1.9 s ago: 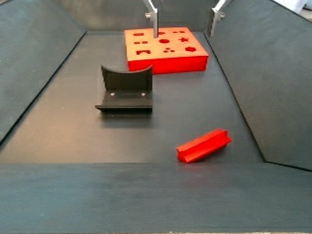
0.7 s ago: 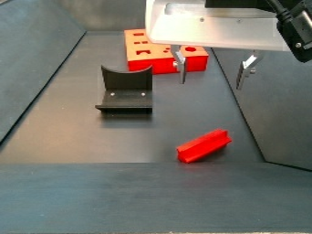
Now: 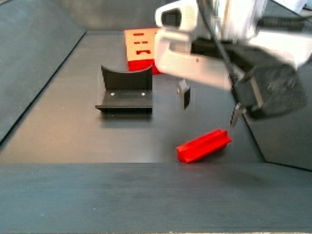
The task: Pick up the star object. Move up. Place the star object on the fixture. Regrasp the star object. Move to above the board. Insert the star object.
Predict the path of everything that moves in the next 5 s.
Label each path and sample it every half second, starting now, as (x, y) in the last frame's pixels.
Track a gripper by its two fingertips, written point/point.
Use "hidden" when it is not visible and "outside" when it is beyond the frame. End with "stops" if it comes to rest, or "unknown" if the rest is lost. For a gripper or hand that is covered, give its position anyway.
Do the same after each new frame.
red star-shaped peg: (204, 146) (204, 146) (204, 146) (199, 143) (197, 141) (199, 139) (202, 128) (206, 110) (213, 86) (207, 58) (190, 50)
gripper: (187, 108)/(230, 123) (188, 122)/(230, 138) (187, 129)/(224, 145) (195, 133)/(212, 140) (199, 132)/(216, 140) (199, 132)/(216, 139) (201, 118)/(220, 126) (204, 101)/(224, 108) (211, 75)/(234, 82) (205, 52)/(228, 57) (178, 41)/(200, 43)

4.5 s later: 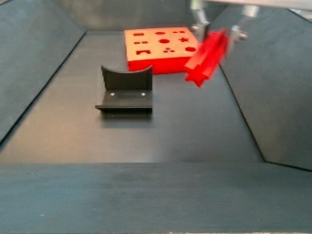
red star-shaped peg: (207, 58) (190, 50) (173, 42) (154, 34) (138, 30) (127, 30) (125, 46) (126, 65) (126, 85) (123, 84) (123, 84)
gripper: (205, 52)/(228, 57) (178, 41)/(200, 43) (161, 36)/(181, 37) (143, 29)/(162, 29) (130, 23)/(149, 25) (116, 21)/(135, 22) (116, 30)/(135, 30) (118, 60)/(134, 59) (118, 75)/(133, 75) (107, 73)/(142, 72) (101, 48)/(140, 48)

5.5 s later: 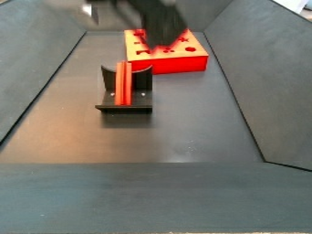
red star-shaped peg: (123, 84) (123, 84) (123, 84) (123, 84) (123, 84) (123, 84) (123, 84) (123, 84) (123, 84) (123, 84) (119, 66)
gripper: (98, 19)/(139, 18) (102, 6)/(142, 4) (102, 9)/(142, 6) (102, 10)/(143, 7) (102, 9)/(145, 7) (102, 7)/(146, 5) (101, 6)/(145, 3) (108, 39)/(148, 35) (111, 63)/(148, 60) (111, 80)/(146, 76) (113, 63)/(129, 62)

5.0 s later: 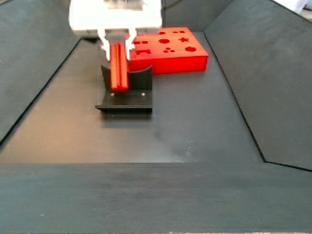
red star-shaped peg: (119, 66) (106, 32) (94, 1) hidden hidden hidden hidden hidden hidden (181, 7) (184, 21)
gripper: (113, 63)/(129, 62) (99, 25)/(117, 26) outside outside outside outside outside outside outside outside (178, 13)/(189, 14)

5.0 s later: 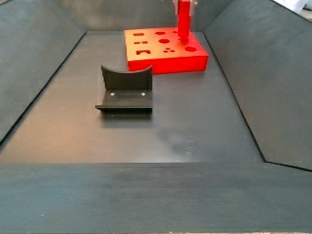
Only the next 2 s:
red star-shaped peg: (184, 21) (184, 22) (185, 24) (182, 29) (180, 33)
red board with shaped holes: (166, 50) (166, 50) (166, 50) (162, 49) (159, 48)
gripper: (178, 13)/(189, 14) (178, 17)/(189, 18) (179, 17)/(190, 19) (174, 22)/(184, 24) (176, 29)/(186, 32)

